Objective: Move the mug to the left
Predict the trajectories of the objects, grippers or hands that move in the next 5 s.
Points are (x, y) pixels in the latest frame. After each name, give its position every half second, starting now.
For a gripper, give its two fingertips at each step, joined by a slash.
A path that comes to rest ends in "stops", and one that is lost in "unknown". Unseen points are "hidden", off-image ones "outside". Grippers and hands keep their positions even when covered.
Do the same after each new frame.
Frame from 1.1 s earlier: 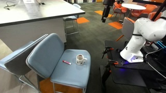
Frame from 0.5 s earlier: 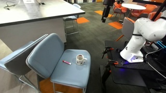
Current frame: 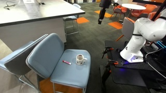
white patterned mug: (81, 60) (81, 60) (81, 60) (81, 60) (81, 60) (80, 60) (79, 61) (77, 63) (75, 67) (70, 67) (70, 70)
gripper: (99, 22)/(99, 24) (88, 34)/(86, 37) (81, 46)/(78, 49) (81, 50)/(78, 54) (84, 52)/(81, 55) (83, 54)/(81, 57) (81, 56)/(80, 57) (79, 59)/(78, 60) (77, 63)/(77, 64) (72, 62)/(72, 62) (71, 65)/(70, 66)

